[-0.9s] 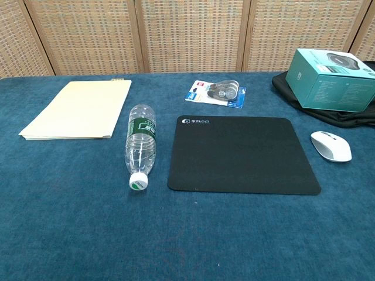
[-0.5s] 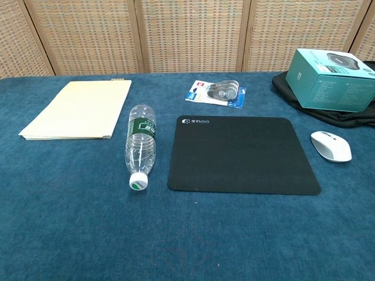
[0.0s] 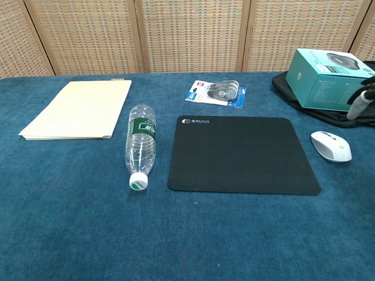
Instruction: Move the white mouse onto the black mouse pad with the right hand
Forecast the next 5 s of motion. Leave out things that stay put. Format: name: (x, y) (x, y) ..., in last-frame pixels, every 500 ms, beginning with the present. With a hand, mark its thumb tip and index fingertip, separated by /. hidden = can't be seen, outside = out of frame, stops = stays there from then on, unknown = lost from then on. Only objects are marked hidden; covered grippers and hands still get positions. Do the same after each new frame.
white computer mouse: (331, 146) (331, 146) (331, 146) (342, 147) (346, 148) (346, 148) (336, 147) (332, 144) (332, 144) (326, 145) (273, 137)
right five-fingered robot hand: (374, 124)/(350, 117) (332, 125)/(306, 135) (320, 130)/(299, 140) (342, 126)/(325, 135) (374, 130)/(368, 133) outside (374, 165)/(350, 162) (357, 163)/(322, 128) (355, 162)/(320, 124) (340, 155)/(314, 132) (289, 143)/(258, 129)

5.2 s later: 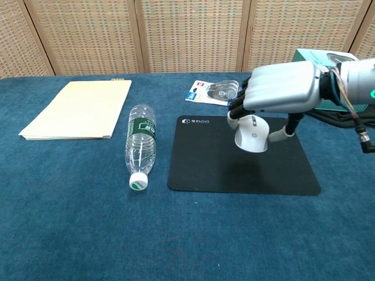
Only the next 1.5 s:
white computer mouse: (252, 133) (246, 141) (251, 142) (248, 145)
right five-fingered robot hand: (270, 138)/(235, 127) (262, 141)/(228, 139) (276, 135)/(232, 134) (291, 124)/(225, 122)

